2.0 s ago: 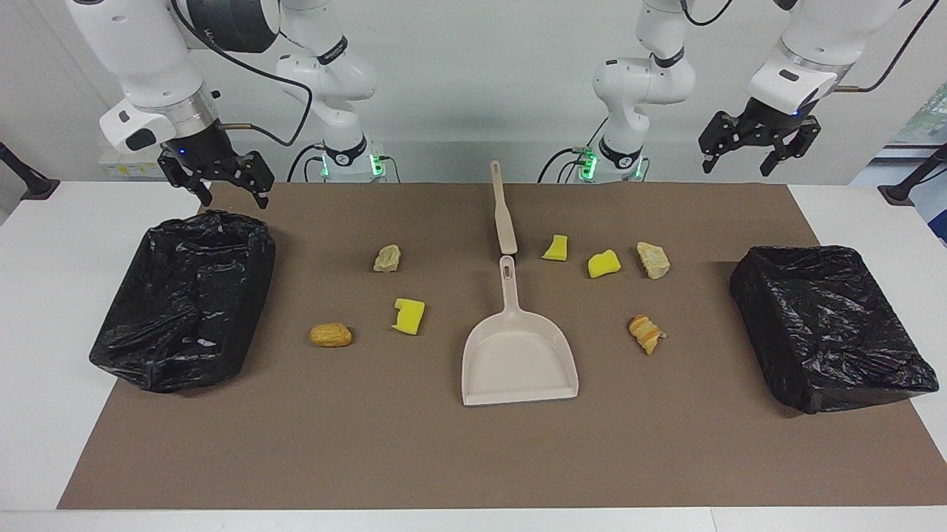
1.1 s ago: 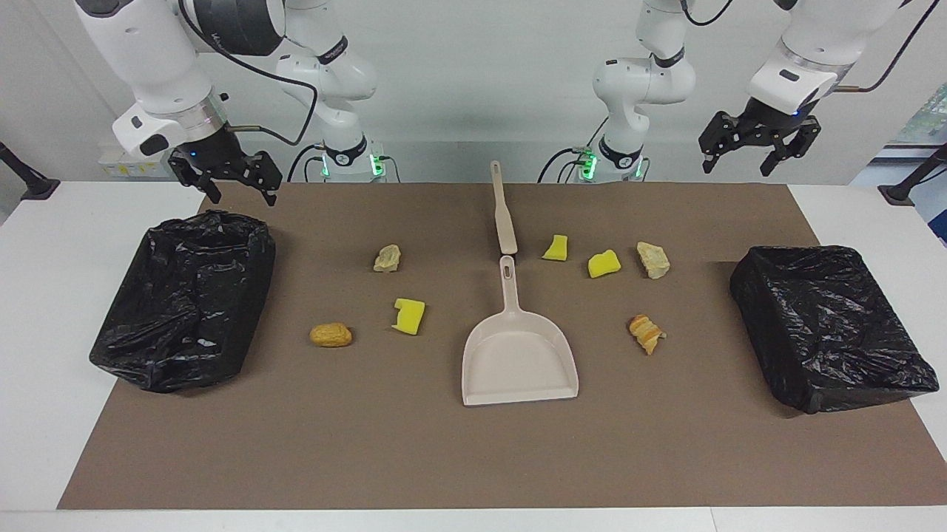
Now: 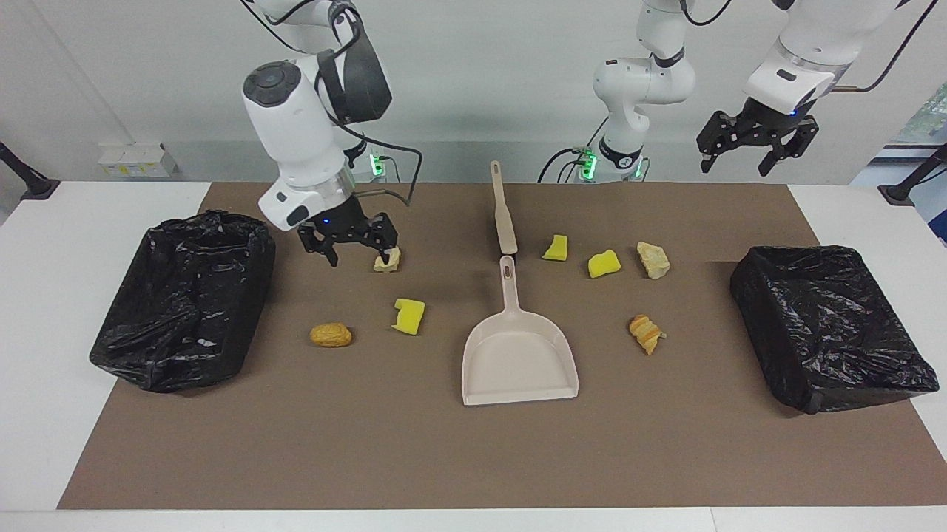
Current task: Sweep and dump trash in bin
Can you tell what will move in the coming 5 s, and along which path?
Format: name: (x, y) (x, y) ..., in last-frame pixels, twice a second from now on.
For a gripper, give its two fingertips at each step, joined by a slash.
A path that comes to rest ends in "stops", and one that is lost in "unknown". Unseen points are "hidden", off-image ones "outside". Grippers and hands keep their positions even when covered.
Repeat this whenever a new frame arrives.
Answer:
beige dustpan: (518, 349) (518, 349) (518, 349) (518, 349) (518, 349) (524, 349) (504, 358) (468, 362) (434, 355) (425, 340) (433, 318)
robot's left gripper: (709, 168)/(762, 170) (702, 167)/(755, 170) (626, 155)/(676, 158) (607, 146)/(654, 150) (609, 147)/(656, 151) (608, 148)/(655, 151) (606, 150)/(652, 152) (560, 160)/(603, 166) (504, 174)/(541, 178) (484, 192)/(518, 194) (490, 189)/(503, 189)
robot's right gripper: (335, 263)/(383, 260) (412, 281)/(458, 279) (474, 286)/(515, 286) (487, 289)/(517, 288) (489, 290)/(517, 286) (497, 286)/(519, 281) (493, 291)/(508, 287) (413, 296)/(427, 289) (371, 304)/(382, 294) (349, 311)/(356, 298) (372, 296)/(376, 282)

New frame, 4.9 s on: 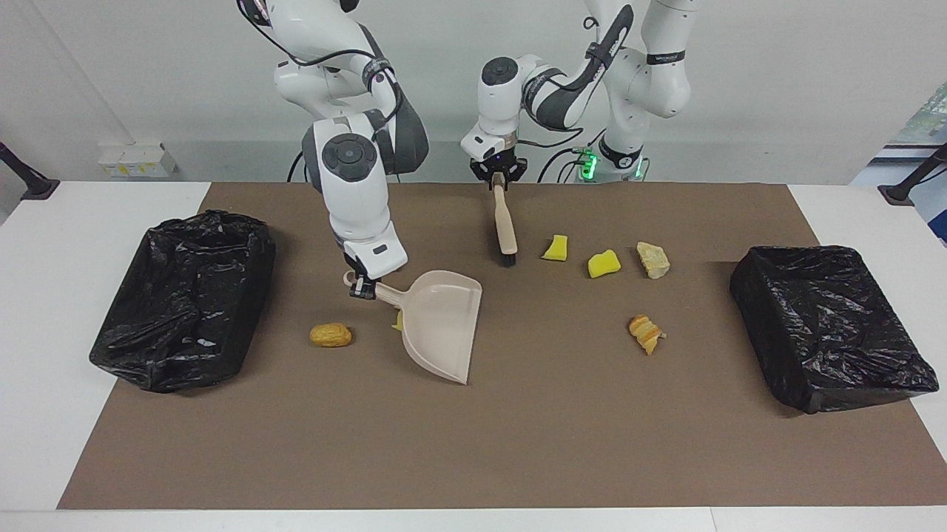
beige dustpan: (432, 319) (438, 312) (455, 308) (476, 288) (488, 273) (490, 268) (495, 262) (499, 259) (500, 259) (496, 260) (489, 262)
beige hand brush: (503, 217) (507, 217) (582, 249) (622, 246) (654, 244) (677, 249) (681, 254) (667, 254) (612, 256) (559, 249) (528, 244)
small yellow sponge piece: (556, 248) (556, 248) (556, 248) (556, 248) (556, 248) (556, 248) (556, 248) (556, 248) (546, 244) (515, 239) (490, 240)
yellow-green sponge piece: (604, 263) (604, 263) (604, 263) (604, 263) (604, 263) (604, 263) (604, 263) (604, 263) (564, 263) (529, 264) (506, 268)
large pale beige chunk: (653, 260) (653, 260) (653, 260) (653, 260) (653, 260) (653, 260) (653, 259) (644, 256) (593, 250) (542, 242) (511, 243)
robot's left gripper: (488, 189)/(504, 189) (503, 184)/(513, 184) (573, 209)/(584, 209) (620, 206)/(631, 203) (627, 203)/(638, 201) (656, 209)/(667, 206) (656, 217)/(666, 214) (652, 216)/(663, 214) (600, 219)/(611, 218) (549, 214)/(560, 214) (514, 203)/(525, 203)
robot's right gripper: (370, 297)/(375, 284) (377, 290)/(381, 277) (397, 290)/(399, 277) (418, 278)/(419, 266) (434, 260)/(434, 249) (433, 255)/(433, 244) (438, 251)/(438, 240) (446, 246)/(447, 235) (446, 246)/(446, 235) (442, 246)/(443, 236) (434, 250)/(435, 239)

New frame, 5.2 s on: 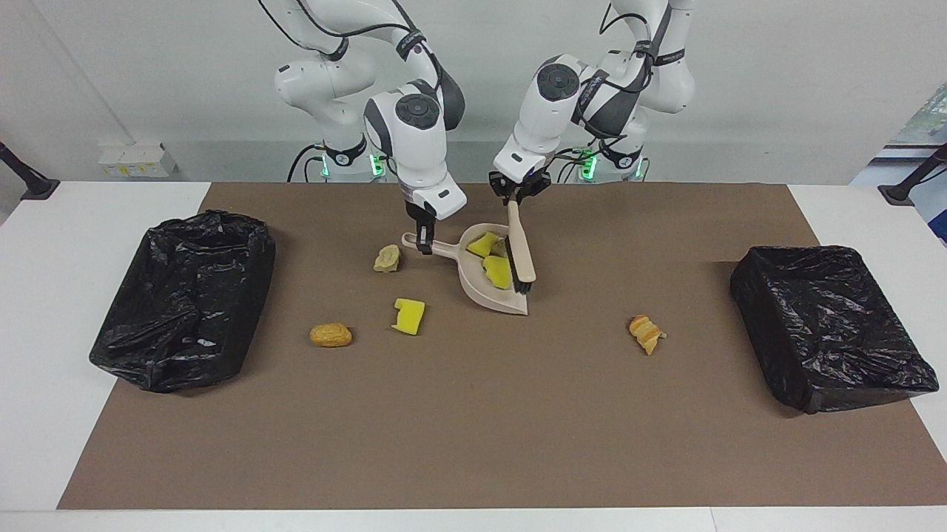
beige dustpan: (485, 265) (488, 276) (500, 289) (516, 298) (514, 295) (510, 290) (501, 292) (489, 296) (466, 295) (415, 293) (335, 289)
beige hand brush: (519, 244) (562, 260) (635, 293) (688, 331) (675, 334) (609, 312) (566, 294) (539, 280) (551, 273) (563, 264) (563, 263)
small yellow sponge piece: (482, 244) (486, 255) (498, 268) (513, 276) (511, 274) (507, 270) (499, 271) (489, 273) (467, 272) (417, 269) (338, 264)
yellow-green sponge piece: (497, 270) (501, 282) (513, 295) (528, 304) (526, 301) (523, 297) (503, 298) (480, 299) (458, 298) (406, 296) (322, 293)
large pale beige chunk: (503, 247) (510, 257) (526, 268) (541, 275) (539, 272) (535, 268) (525, 271) (513, 275) (493, 274) (444, 270) (367, 266)
striped croissant: (647, 334) (647, 334) (647, 334) (647, 334) (641, 333) (583, 320) (539, 314) (508, 312) (488, 311) (438, 309) (357, 306)
robot's left gripper: (505, 204)/(515, 204) (518, 206)/(529, 205) (613, 246)/(625, 245) (681, 292)/(694, 292) (664, 288)/(676, 288) (602, 270)/(613, 271) (549, 250)/(559, 250) (524, 238)/(534, 238) (535, 225)/(546, 225) (551, 221)/(562, 220) (550, 220)/(561, 219)
robot's right gripper: (427, 254)/(429, 243) (425, 264)/(427, 253) (438, 278)/(440, 267) (458, 289)/(459, 278) (453, 287)/(454, 276) (449, 285)/(450, 273) (443, 286)/(444, 274) (428, 286)/(430, 274) (407, 286)/(409, 273) (358, 284)/(361, 271) (263, 280)/(268, 266)

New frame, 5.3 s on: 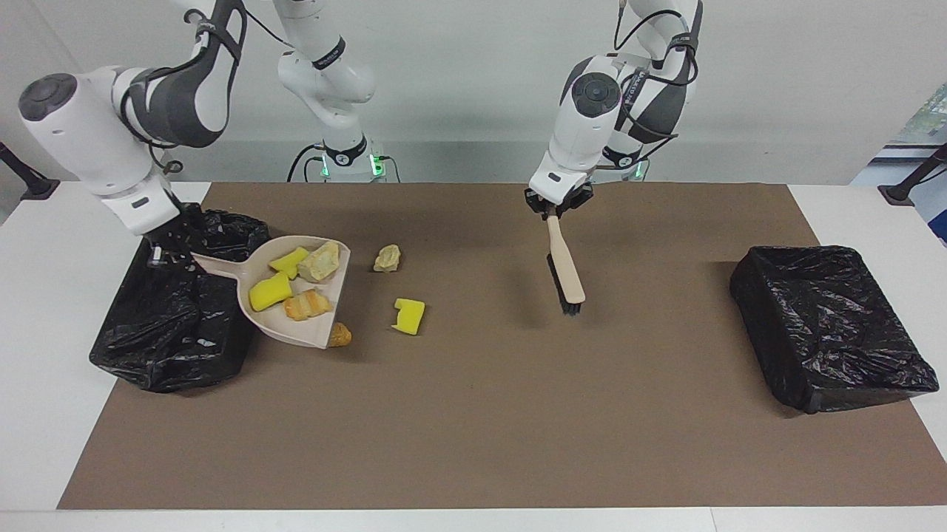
beige dustpan: (286, 287) (200, 276) (143, 269) (113, 255) (109, 235) (141, 258) (217, 292) (285, 317) (334, 348) (379, 359) (428, 353)
beige hand brush: (562, 263) (553, 259) (532, 239) (498, 201) (487, 192) stops
small yellow sponge piece: (289, 262) (209, 252) (157, 248) (156, 254) (183, 260) (185, 263) hidden (186, 262) stops
yellow-green sponge piece: (269, 291) (183, 278) (134, 273) (139, 285) (164, 305) (175, 312) hidden (175, 312) stops
large pale beige chunk: (320, 263) (240, 254) (188, 254) (185, 264) (203, 266) (203, 266) hidden (203, 266) stops
striped croissant: (306, 304) (221, 295) (170, 292) (166, 294) (165, 294) (164, 293) hidden (164, 293) stops
robot's left gripper: (546, 218)/(557, 217) (540, 217)/(552, 216) (516, 201)/(527, 199) (483, 168)/(493, 167) (477, 166)/(487, 165) (477, 166)/(486, 166) (477, 166)/(486, 165) (471, 167)/(494, 165) (476, 183)/(511, 180) (515, 210)/(553, 209) (559, 229)/(600, 230)
robot's right gripper: (205, 273)/(211, 260) (106, 249)/(117, 236) (38, 232)/(48, 219) (19, 220)/(29, 205) (4, 178)/(16, 165) (49, 193)/(66, 183) (160, 219)/(179, 211) (244, 239)/(262, 234) (309, 275)/(326, 271) (358, 285)/(374, 282) (408, 281)/(424, 279)

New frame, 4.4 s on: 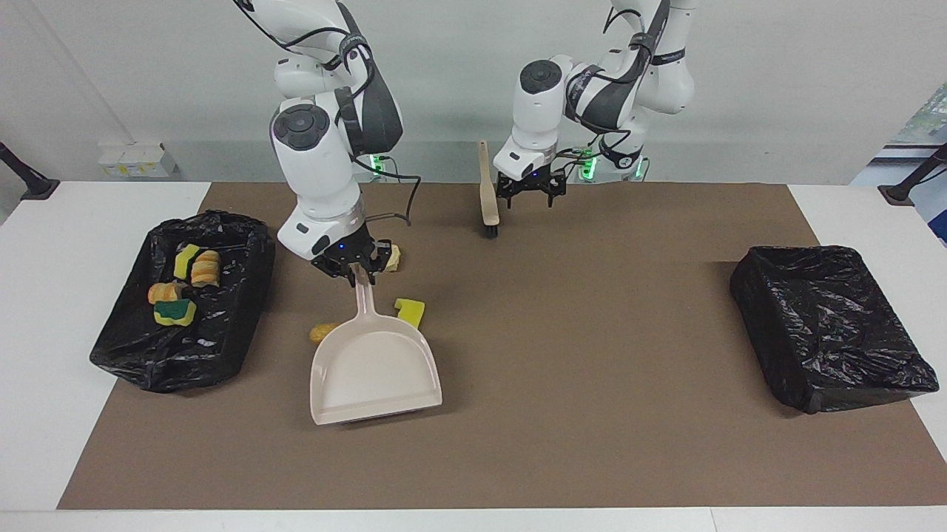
beige dustpan: (373, 359) (419, 355) (492, 342) (513, 337) stops
beige hand brush: (488, 192) (488, 192) hidden (488, 192) (488, 192) (488, 192) (488, 192) (487, 192) (479, 192) (459, 203) (398, 243)
robot's left gripper: (510, 207)/(547, 205) (551, 226)/(591, 227) (625, 220)/(672, 224) (669, 185)/(721, 189) stops
robot's right gripper: (355, 284)/(372, 282) (399, 282)/(415, 280) (475, 275)/(489, 274) (503, 274)/(518, 274) (484, 252)/(525, 252) (484, 192)/(521, 194) (472, 172)/(507, 174) (470, 171)/(499, 174) (482, 173)/(491, 174) (462, 176)/(472, 178) (400, 210)/(411, 211)

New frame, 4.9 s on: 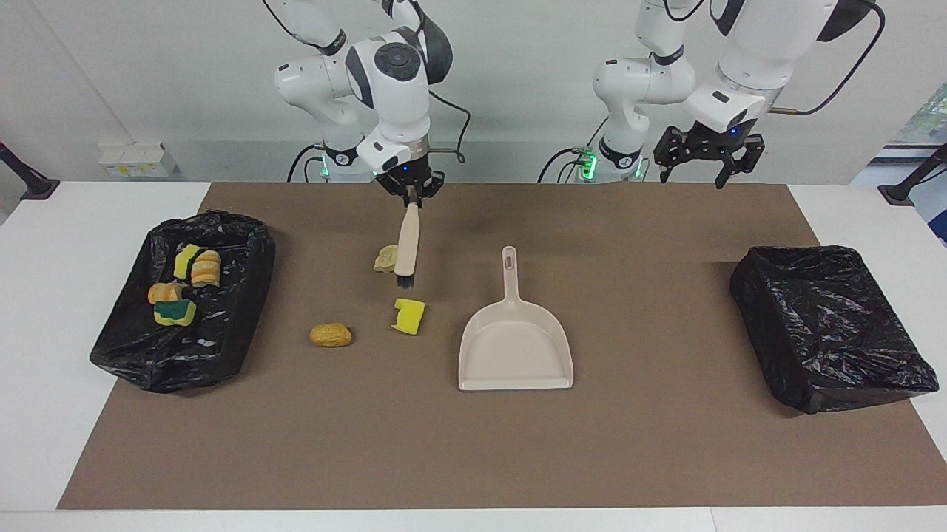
beige dustpan: (515, 337) (515, 337) (515, 337) (515, 337) (515, 338) (517, 344) (520, 321) (518, 295) stops
beige hand brush: (408, 238) (317, 284) (297, 309) (305, 311) (320, 309) (352, 300) (359, 289) (366, 266) (377, 251) (401, 261) (439, 275)
golden-brown oval bread roll: (330, 334) (330, 334) (330, 334) (336, 332) (349, 329) (377, 320) (389, 316) (398, 313) (398, 313) (402, 318) (414, 328)
notched yellow sponge piece: (408, 315) (408, 315) (408, 315) (408, 315) (408, 315) (408, 315) (416, 314) (425, 313) (425, 313) (427, 314) (448, 323)
small pale beige chunk: (386, 259) (386, 259) (386, 259) (386, 259) (386, 259) (386, 259) (386, 259) (388, 258) (397, 260) (418, 275) (454, 286)
robot's left gripper: (667, 179)/(718, 184) (628, 190)/(678, 196) (537, 242)/(581, 247) (494, 273)/(533, 277) (501, 278)/(527, 280) (530, 281)/(543, 285) (568, 250)/(578, 259) (573, 260)/(578, 271) (569, 270)/(573, 281) stops
robot's right gripper: (408, 205)/(419, 206) (312, 249)/(324, 249) (291, 280)/(303, 279) (289, 280)/(301, 277) (324, 270)/(335, 268) (353, 260)/(363, 258) (366, 249)/(377, 249) (359, 233)/(370, 234) (384, 217)/(393, 220) (414, 239)/(423, 244) (452, 252)/(461, 256)

